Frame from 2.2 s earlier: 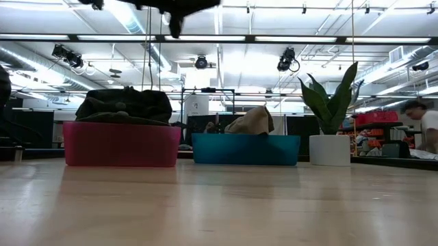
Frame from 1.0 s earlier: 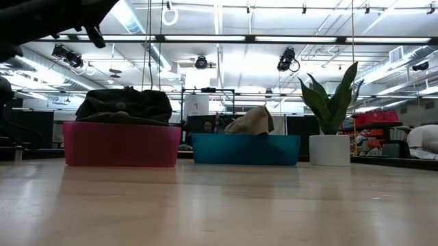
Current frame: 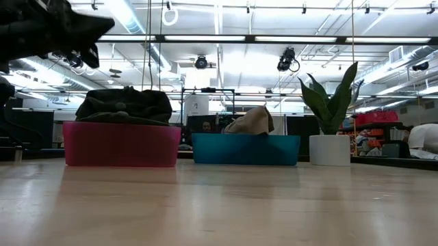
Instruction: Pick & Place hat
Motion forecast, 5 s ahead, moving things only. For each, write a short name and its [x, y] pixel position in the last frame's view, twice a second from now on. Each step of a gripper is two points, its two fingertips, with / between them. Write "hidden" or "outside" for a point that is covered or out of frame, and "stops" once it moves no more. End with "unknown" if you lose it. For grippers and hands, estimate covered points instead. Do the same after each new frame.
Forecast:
robot's left gripper: [113, 22]/[113, 22] [114, 58]/[114, 58] [113, 59]/[113, 59] [114, 54]/[114, 54] stops
robot's right gripper: outside outside outside outside outside outside outside outside outside outside [352, 57]/[352, 57]

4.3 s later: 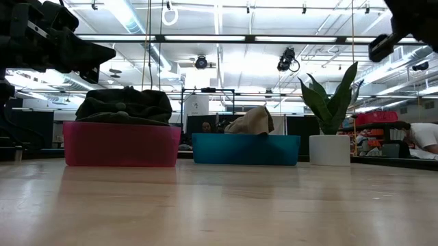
robot's right gripper: outside [353, 42]/[353, 42] [352, 58]/[352, 58] stops

